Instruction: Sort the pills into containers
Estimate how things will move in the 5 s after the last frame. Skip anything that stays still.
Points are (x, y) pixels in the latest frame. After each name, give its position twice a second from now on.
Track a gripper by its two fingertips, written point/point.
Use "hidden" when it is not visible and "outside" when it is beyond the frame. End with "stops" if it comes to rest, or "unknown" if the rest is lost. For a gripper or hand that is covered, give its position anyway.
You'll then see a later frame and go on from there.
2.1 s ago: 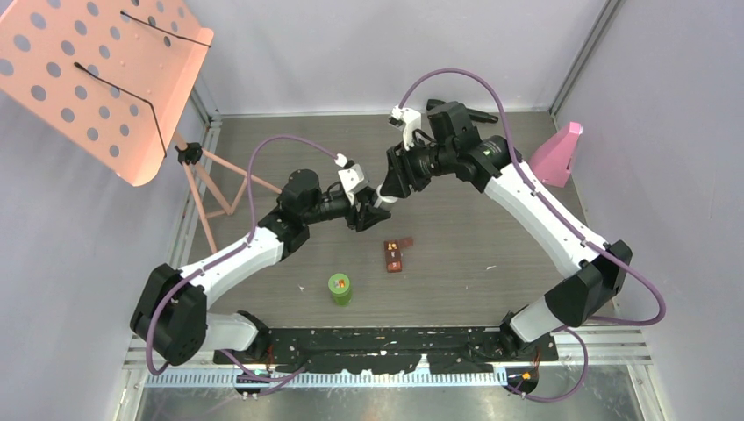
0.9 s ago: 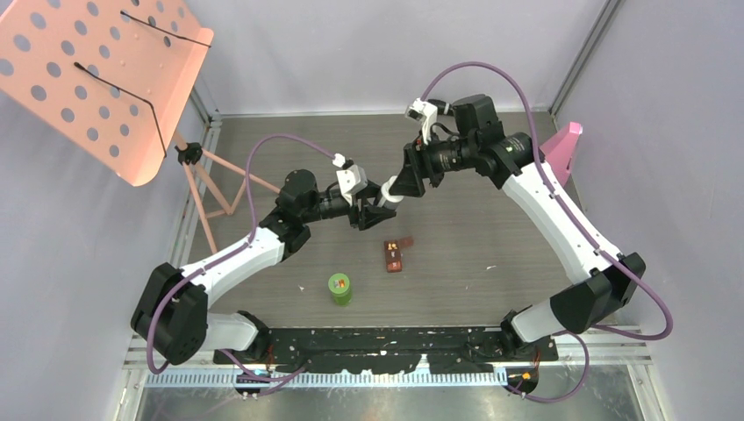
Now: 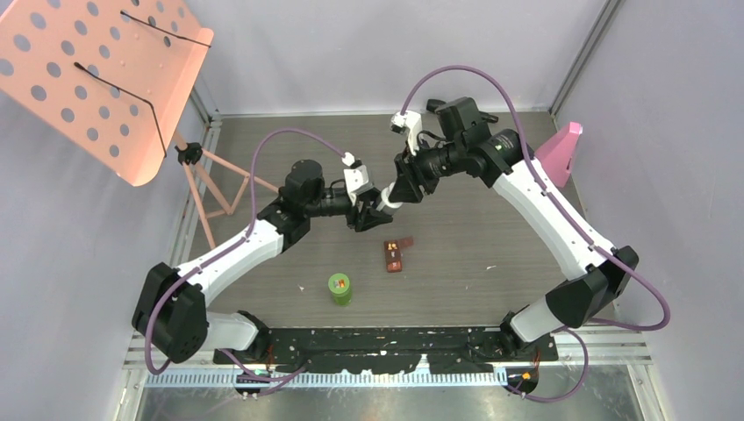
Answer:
white pill bottle: (388, 200) (392, 208) (386, 202) (387, 191) (386, 188) (385, 188) (384, 188) (384, 186) (381, 186) stops
robot's left gripper: (388, 200)/(393, 218) (393, 211)/(394, 229) (384, 203)/(390, 220) (383, 192)/(390, 209) (382, 189)/(390, 206) (382, 190)/(389, 207) (381, 188)/(389, 205) (381, 186)/(388, 202) (376, 184)/(385, 199) stops
robot's right gripper: (390, 199)/(396, 187) (395, 210)/(396, 194) (387, 201)/(395, 192) (382, 170)/(409, 166) (419, 132)/(442, 132) (382, 175)/(404, 154) (382, 180)/(393, 172) (384, 176)/(394, 170) (376, 173)/(389, 170) (376, 176)/(390, 175) (375, 177)/(389, 177)

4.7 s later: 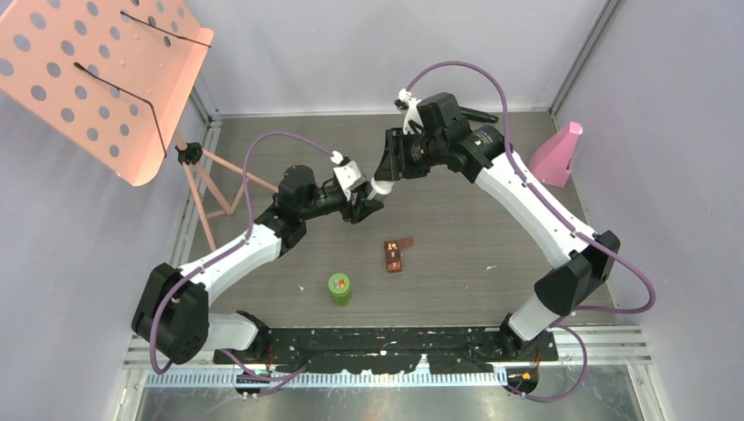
robot's left gripper: (374, 186)/(382, 202) (373, 184)/(382, 200) (378, 190)/(385, 207) (383, 195)/(387, 213) (380, 195)/(386, 213) (371, 187)/(379, 204) (376, 188)/(383, 206) (380, 202)/(383, 221) (379, 202)/(382, 221) (376, 195)/(381, 213) (371, 191)/(378, 208)
robot's right gripper: (376, 178)/(389, 176) (373, 171)/(398, 173) (387, 171)/(404, 149) (391, 201)/(398, 172) (385, 196)/(389, 184) (373, 185)/(389, 181) (384, 176)/(402, 155) (389, 211)/(391, 182) (387, 205)/(389, 190) (379, 197)/(385, 187) (362, 187)/(386, 176)

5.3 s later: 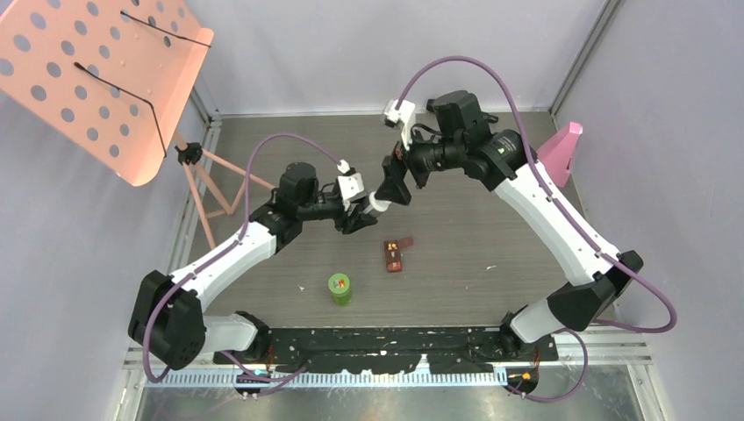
white pill bottle: (375, 204) (377, 204) (374, 202) (373, 200) (379, 199) (385, 202) (377, 198) (376, 192) (382, 193) (385, 195) (382, 190)
robot's left gripper: (372, 202)/(377, 220) (376, 203)/(379, 222) (373, 200)/(378, 219) (368, 195)/(375, 213) (376, 200)/(380, 218) (384, 203)/(385, 222) (380, 199)/(383, 217) (370, 190)/(378, 207) (379, 196)/(384, 214) (389, 199)/(389, 218) (382, 188)/(387, 206)
robot's right gripper: (376, 195)/(389, 166) (384, 213)/(386, 186) (378, 205)/(382, 192) (360, 195)/(386, 186) (386, 186)/(398, 163) (392, 204)/(395, 179) (383, 199)/(387, 186) (365, 182)/(391, 178) (384, 182)/(396, 161) (390, 202)/(392, 184) (377, 187)/(386, 176)

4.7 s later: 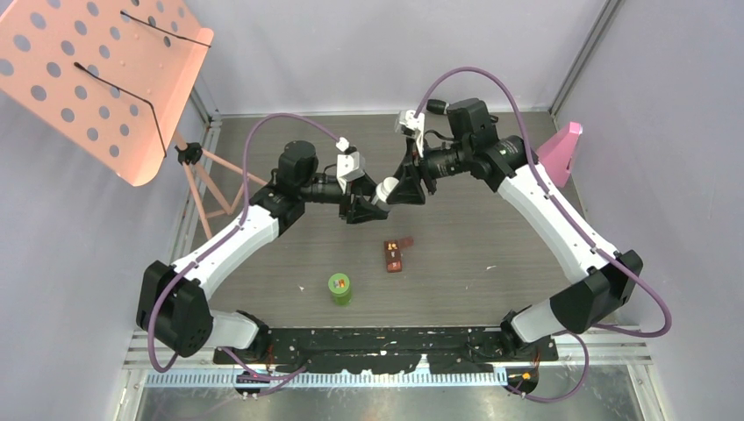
robot's left gripper: (387, 197)/(388, 215) (376, 185)/(383, 202) (376, 190)/(383, 207) (382, 201)/(385, 219) (377, 195)/(383, 213) (378, 193)/(384, 210) (384, 199)/(387, 218) (383, 199)/(386, 218) (370, 187)/(378, 204) (376, 189)/(383, 206) (390, 203)/(391, 221)
robot's right gripper: (386, 200)/(389, 184) (369, 175)/(383, 173) (378, 169)/(401, 152) (379, 194)/(385, 177) (379, 177)/(380, 176) (378, 173)/(398, 163) (380, 205)/(385, 185) (389, 199)/(392, 187) (371, 183)/(383, 180) (389, 156)/(417, 149) (386, 204)/(388, 187)

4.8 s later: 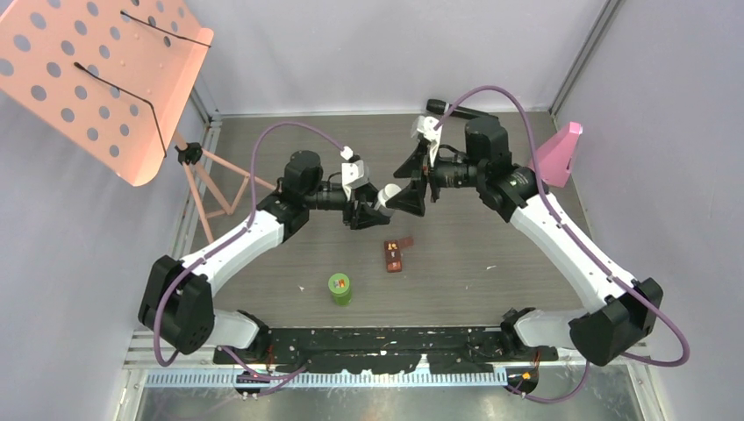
white pill bottle: (387, 199) (386, 199) (384, 187) (384, 185) (384, 186) (383, 187) (381, 185) (381, 180) (384, 183) (419, 197) (451, 209)
robot's left gripper: (387, 202)/(389, 219) (388, 203)/(390, 220) (381, 185)/(388, 201) (376, 181)/(385, 196) (383, 188)/(390, 204) (383, 188)/(390, 204) (379, 186)/(387, 201) (375, 177)/(385, 192) (368, 175)/(384, 196) (327, 172)/(358, 181) (340, 202)/(364, 205)
robot's right gripper: (387, 202)/(394, 174) (382, 201)/(385, 187) (372, 172)/(385, 169) (366, 170)/(392, 162) (388, 173)/(392, 170) (378, 183)/(393, 173) (376, 177)/(390, 173) (366, 180)/(392, 176) (375, 179)/(393, 177) (443, 201)/(462, 203) (445, 205)/(463, 207)

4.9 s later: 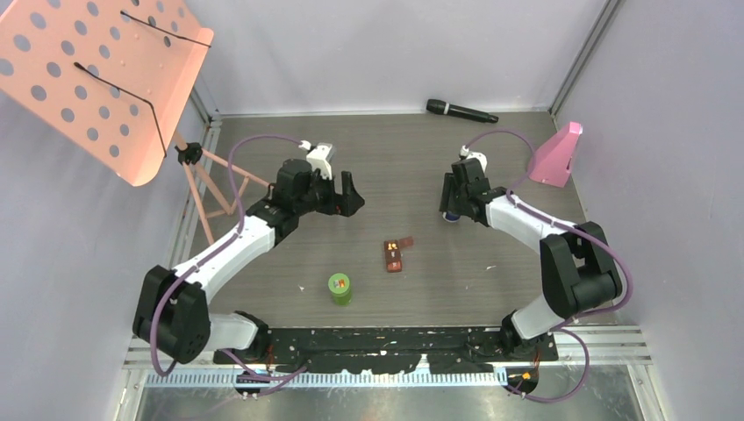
robot's left gripper: (338, 196)/(363, 200) (354, 239)/(375, 238) (369, 263)/(385, 261) (377, 261)/(391, 256) (381, 259)/(391, 254) (384, 257)/(392, 253) (384, 256)/(392, 253) (385, 255)/(392, 253) (387, 251)/(395, 250) stops
robot's right gripper: (445, 204)/(463, 207) (445, 207)/(476, 211) (446, 241)/(457, 244) (431, 260)/(438, 263) (419, 254)/(424, 257) (414, 251)/(419, 254) (405, 243)/(411, 247) (398, 243)/(406, 249) (395, 242)/(403, 249) (395, 242)/(404, 247) (396, 239)/(404, 243)

